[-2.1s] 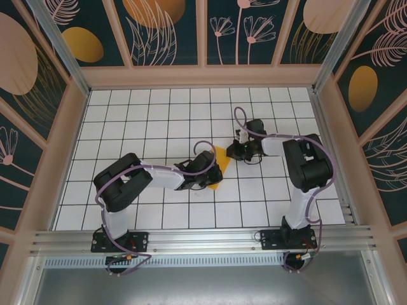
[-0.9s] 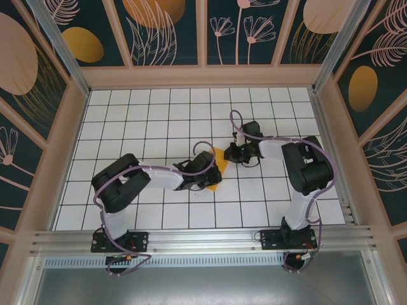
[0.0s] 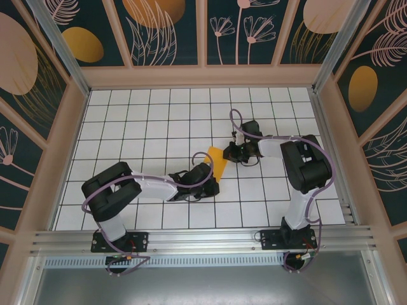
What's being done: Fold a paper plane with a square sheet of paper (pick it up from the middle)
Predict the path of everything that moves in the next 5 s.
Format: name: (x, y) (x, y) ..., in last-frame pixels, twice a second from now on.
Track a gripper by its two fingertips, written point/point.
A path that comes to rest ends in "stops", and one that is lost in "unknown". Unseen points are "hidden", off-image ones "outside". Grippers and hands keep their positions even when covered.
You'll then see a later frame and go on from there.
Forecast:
orange folded paper: (211, 167) (211, 167) (211, 166) (211, 164) (211, 162) (211, 161) stops
robot's left gripper: (217, 190)/(217, 190) (211, 179)/(215, 178) (180, 161)/(191, 157) (167, 167)/(181, 161) (170, 170)/(185, 162) (177, 172)/(189, 163) (192, 178)/(203, 170) (199, 176)/(210, 168) (198, 177)/(209, 168) (203, 173)/(211, 167) (204, 172)/(211, 167)
robot's right gripper: (224, 158)/(224, 158) (220, 150)/(222, 150) (212, 150)/(219, 152) (207, 149)/(214, 150) (203, 144)/(212, 143) (210, 152)/(216, 152) (214, 151)/(219, 151) (215, 150)/(220, 151) (216, 150)/(220, 151) (215, 150)/(219, 151) (217, 159)/(220, 160)

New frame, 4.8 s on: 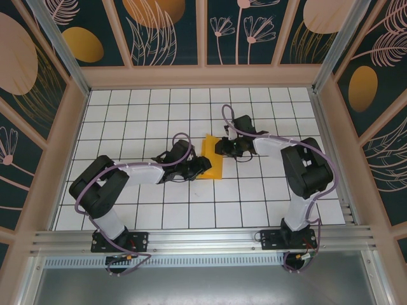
robot's left gripper: (203, 172)/(210, 167) (204, 173)/(212, 167) (206, 168)/(214, 163) (210, 166)/(217, 162) (211, 166)/(213, 165) (211, 166)/(211, 166) (211, 166)/(211, 166) (211, 166)/(211, 166) (215, 161)/(217, 160) stops
robot's right gripper: (216, 151)/(219, 152) (217, 161)/(220, 162) (217, 161)/(220, 162) (218, 162)/(219, 162) (219, 159)/(222, 160) (215, 162)/(219, 163) (214, 166)/(216, 167) (215, 165)/(215, 165) (221, 164)/(221, 164) stops

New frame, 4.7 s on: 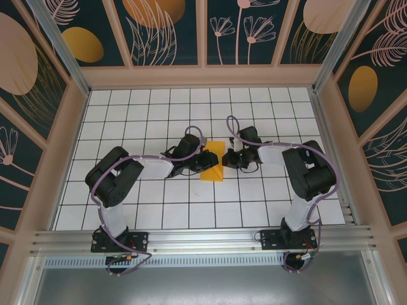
robot's right gripper: (223, 164)/(223, 164) (223, 162)/(223, 162) (224, 162)/(224, 162) (224, 160)/(224, 160) (224, 161)/(224, 161) (223, 160)/(223, 160) (222, 158)/(225, 160) (221, 157)/(226, 159) (223, 158)/(227, 159) (222, 143)/(225, 145) (222, 143)/(225, 144)

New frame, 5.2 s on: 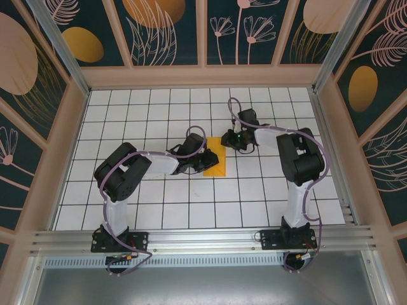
orange folded paper: (215, 156) (214, 158) (213, 157) (213, 157) (213, 157) (212, 157) (211, 157) (207, 158) (205, 157) stops
robot's left gripper: (216, 162)/(218, 161) (217, 161)/(218, 160) (212, 161)/(214, 160) (212, 161)/(214, 160) (211, 161)/(213, 160) (211, 162)/(213, 160) (210, 159)/(213, 157) (197, 172)/(198, 171) stops
robot's right gripper: (222, 144)/(226, 145) (223, 147)/(226, 148) (223, 147)/(226, 148) (222, 147)/(225, 148) (223, 158)/(228, 160) (220, 160)/(224, 163) (222, 161)/(222, 161) (216, 160)/(216, 160) (206, 158)/(206, 158) (211, 158)/(211, 158) (212, 157)/(212, 157)

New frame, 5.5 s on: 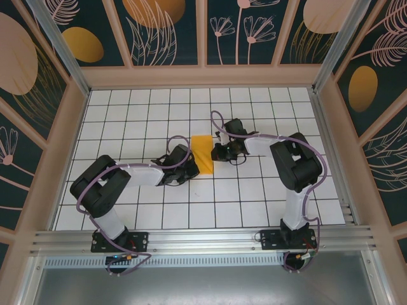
robot's left gripper: (196, 172)/(197, 171) (196, 171)/(196, 171) (196, 172)/(196, 172) (196, 172)/(196, 172) (195, 172)/(196, 171) (202, 150)/(203, 149) (203, 154)/(204, 153) (201, 156)/(202, 155) (200, 156)/(201, 156) stops

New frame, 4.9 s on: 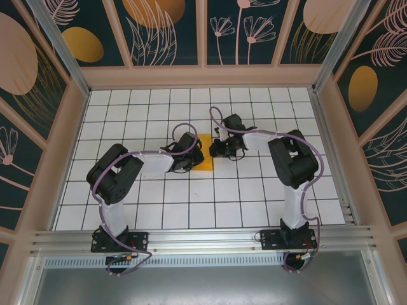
robot's right gripper: (211, 154)/(213, 154) (211, 154)/(212, 154) (208, 164)/(209, 164) (209, 167)/(210, 167) (211, 169)/(212, 169) (210, 167)/(211, 167) (211, 171)/(212, 171) (213, 167)/(214, 167) (210, 167)/(210, 168) stops

